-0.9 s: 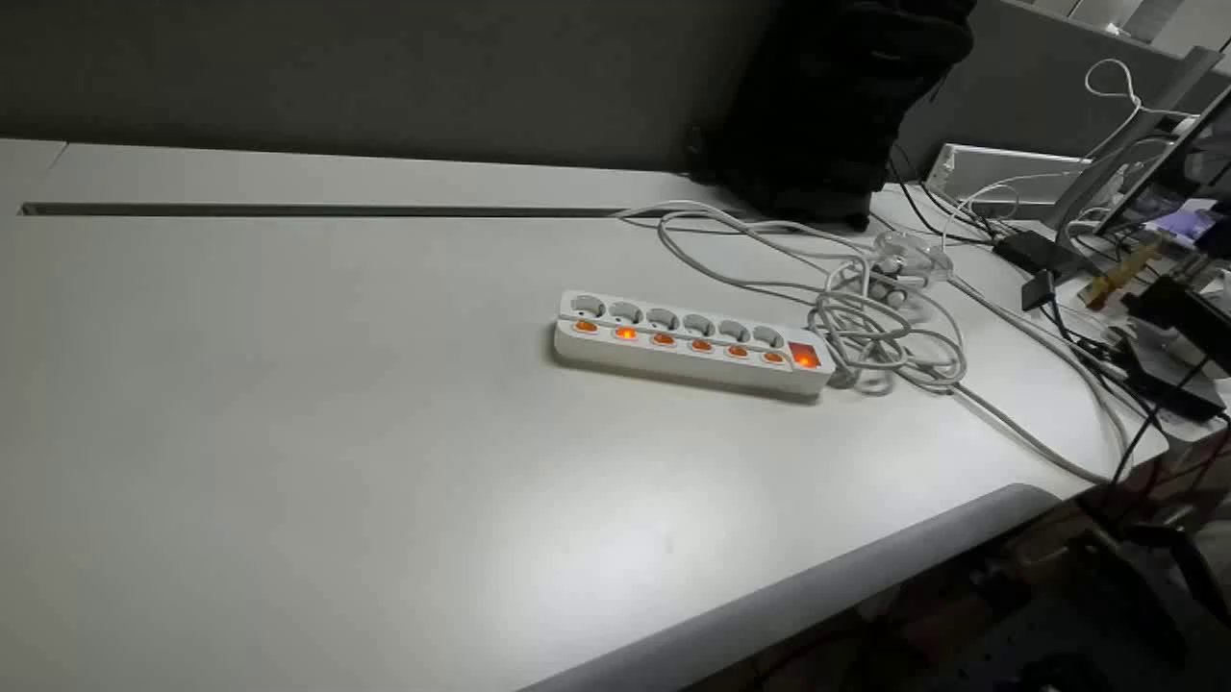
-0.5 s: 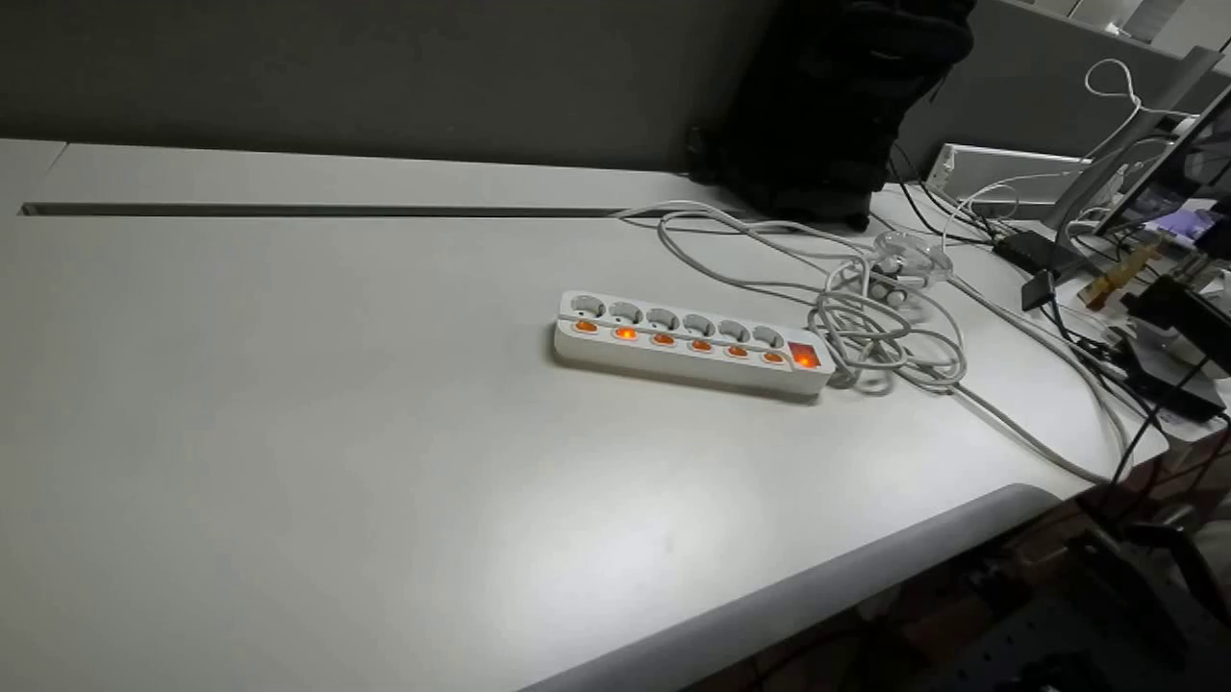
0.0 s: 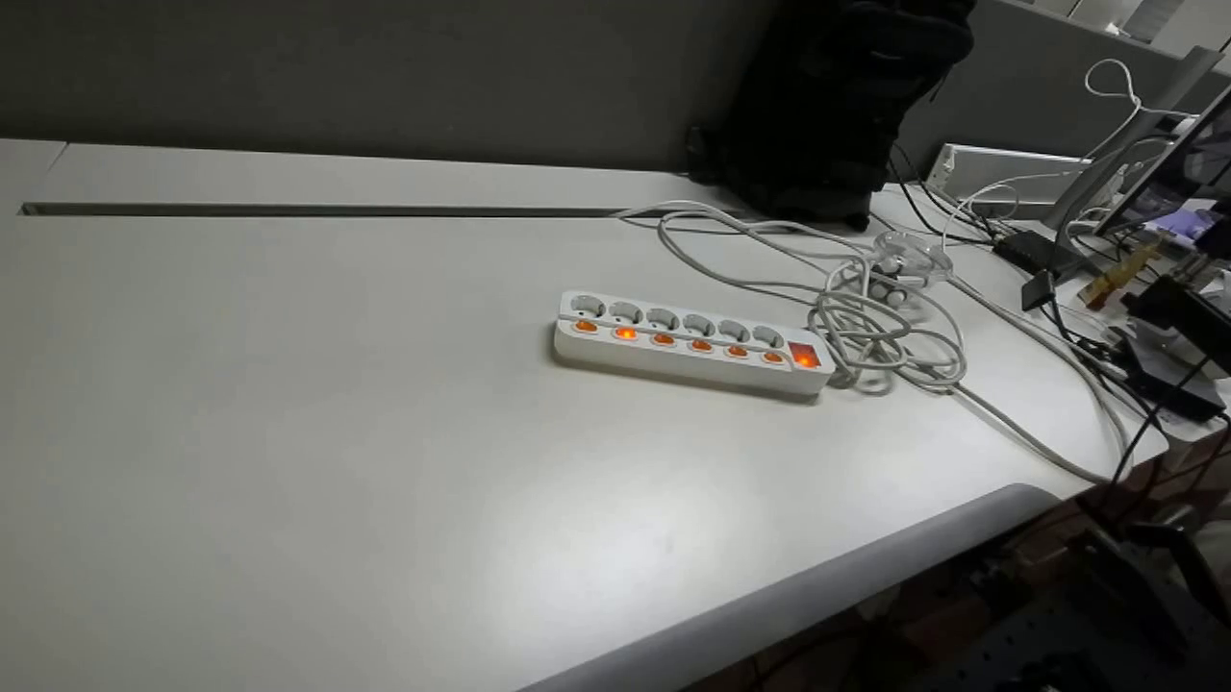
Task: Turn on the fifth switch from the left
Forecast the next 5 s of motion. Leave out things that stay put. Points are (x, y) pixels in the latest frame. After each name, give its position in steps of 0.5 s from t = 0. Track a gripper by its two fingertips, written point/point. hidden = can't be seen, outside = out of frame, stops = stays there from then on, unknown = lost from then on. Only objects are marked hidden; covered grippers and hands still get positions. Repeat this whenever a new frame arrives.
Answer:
black robot gripper: outside (823, 38)/(964, 63) (786, 149)/(895, 154) (783, 234)/(820, 237) (800, 251)/(810, 255) (802, 278)/(811, 281) (792, 315)/(801, 319) (771, 345)/(781, 348) (741, 347)/(750, 350) (733, 346)/(742, 350) (733, 352)/(742, 356)

